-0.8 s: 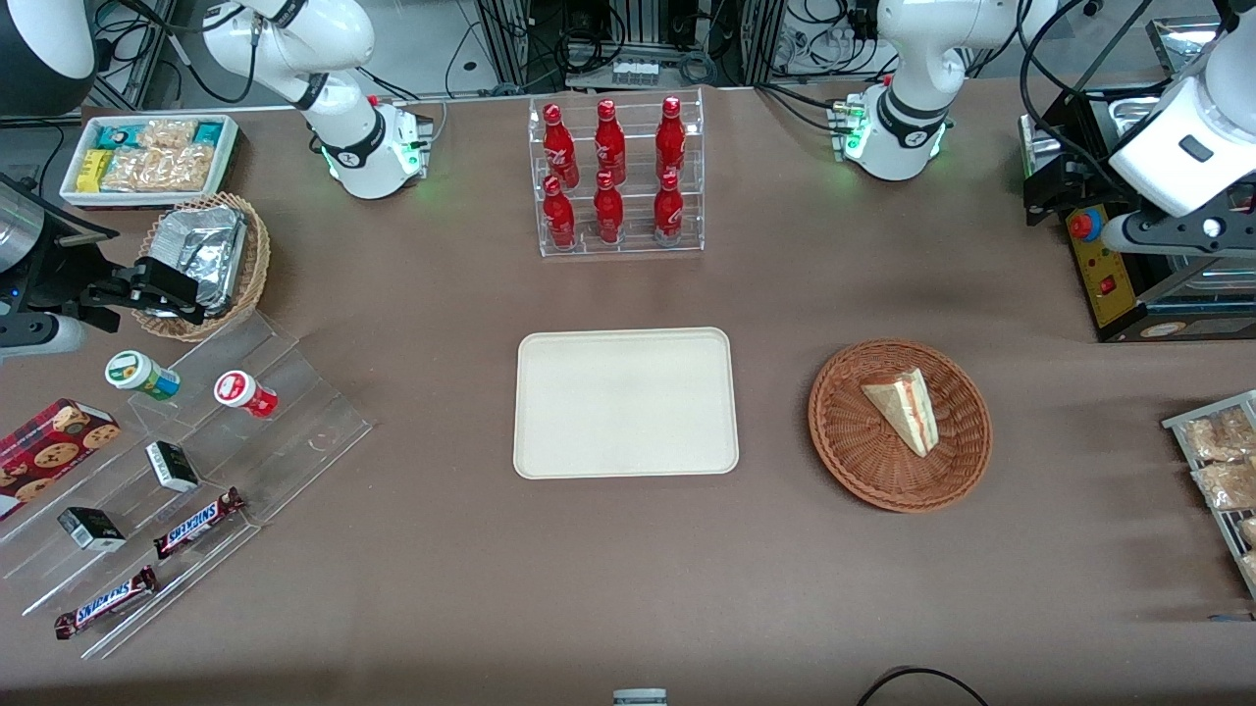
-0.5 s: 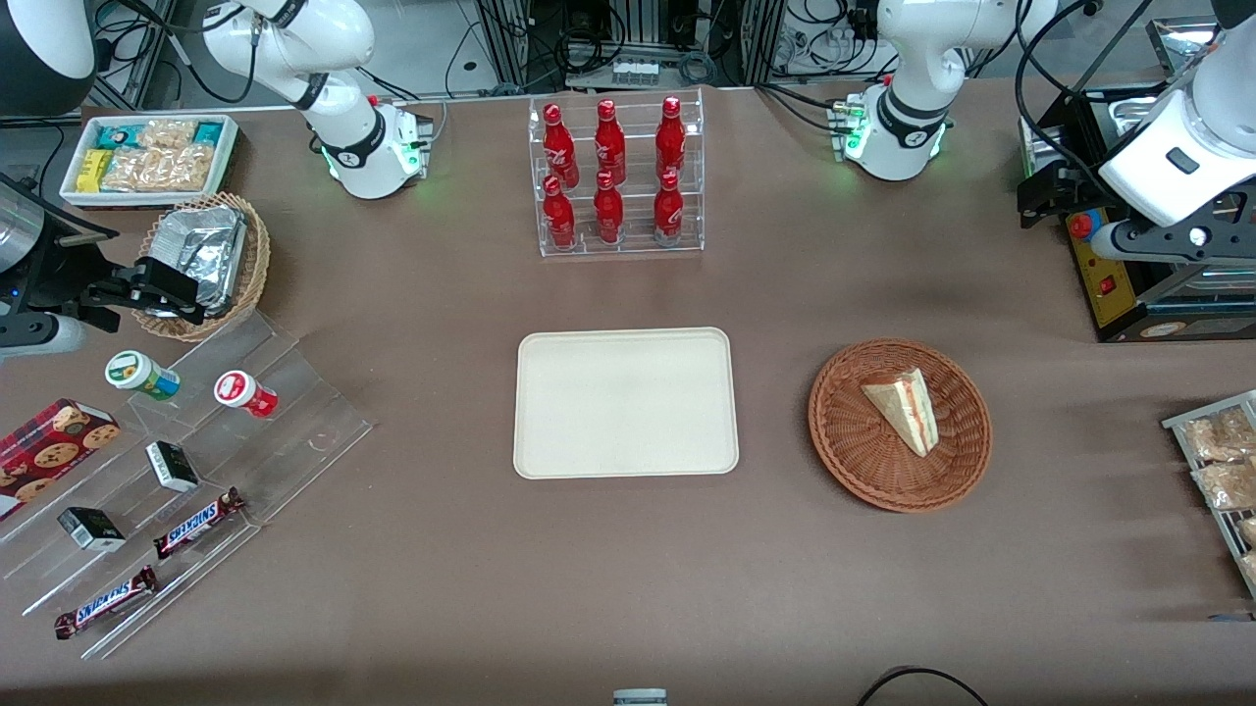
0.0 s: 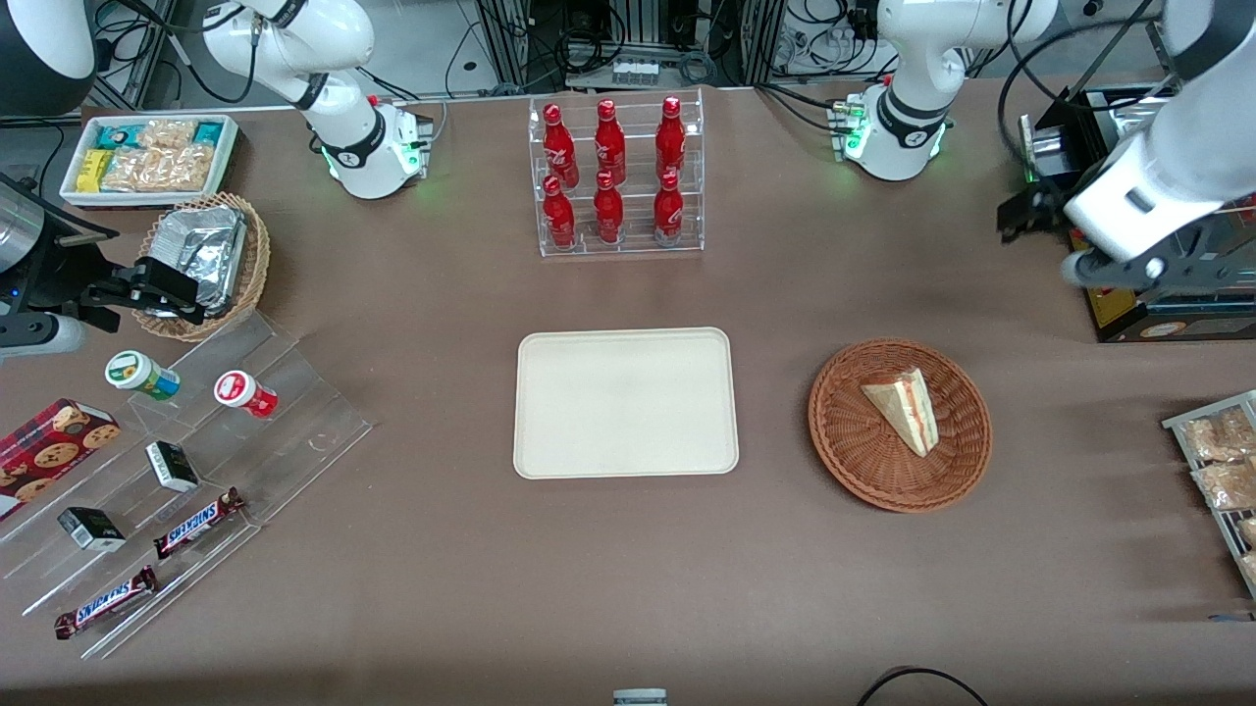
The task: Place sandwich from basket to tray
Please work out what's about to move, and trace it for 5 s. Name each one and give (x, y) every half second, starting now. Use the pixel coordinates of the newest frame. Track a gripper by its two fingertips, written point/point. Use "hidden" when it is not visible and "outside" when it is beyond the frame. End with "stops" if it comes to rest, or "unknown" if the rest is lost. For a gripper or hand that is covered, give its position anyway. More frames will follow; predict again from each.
wrapped triangular sandwich: (905, 408) (905, 408) (905, 408) (905, 408) (905, 409) (908, 408) (915, 403) (915, 386) (856, 361) (759, 345) (701, 358)
gripper: (1008, 235)/(1092, 239) (951, 312)/(1020, 313) (922, 355)/(981, 345) (908, 387)/(958, 364) (886, 397)/(933, 373) (886, 398)/(916, 382) (906, 385)/(918, 379) (914, 357)/(923, 354) (845, 322)/(855, 320) (745, 302)/(755, 302) (702, 320)/(711, 321)

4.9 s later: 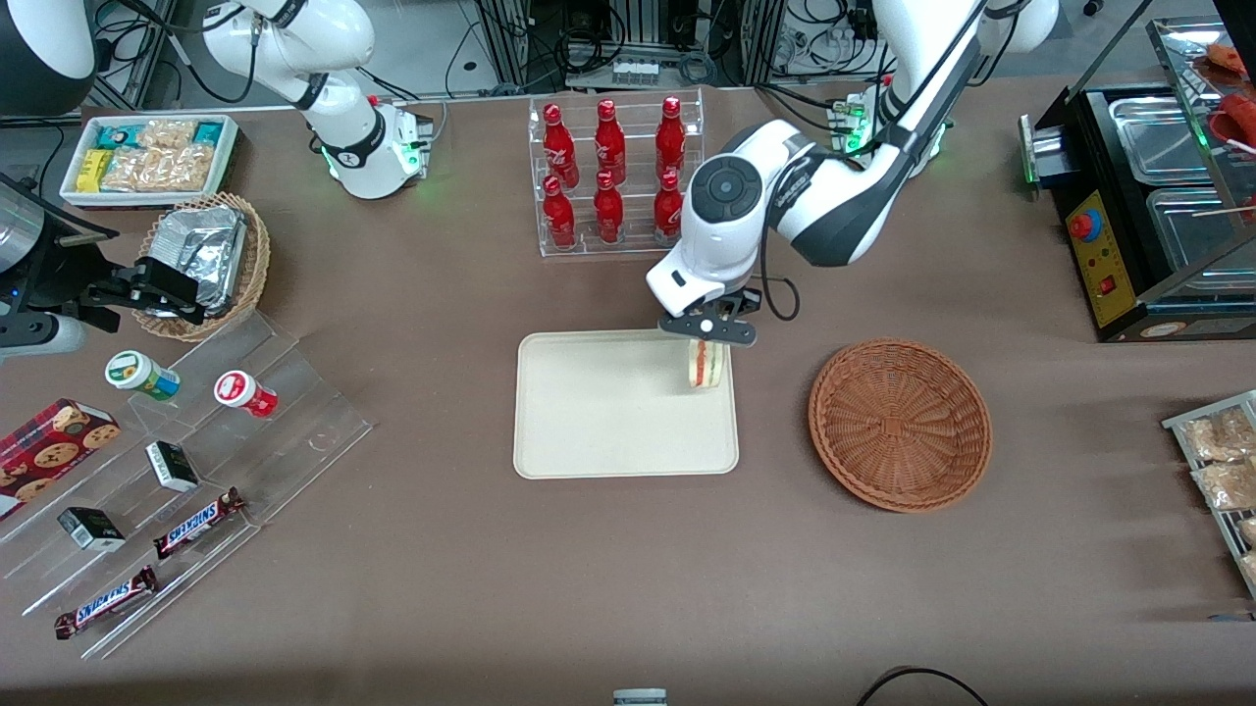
wrapped triangular sandwich: (704, 353) (690, 373) (677, 391) (670, 398) stops
gripper: (707, 316)/(716, 317) (687, 340)/(696, 341) (674, 357)/(683, 358) (670, 366)/(678, 367) (668, 373)/(676, 374) (665, 379)/(679, 380) (648, 377)/(697, 381) (663, 368)/(718, 370) (683, 334)/(743, 330) (715, 313)/(781, 303) (766, 311)/(835, 296)

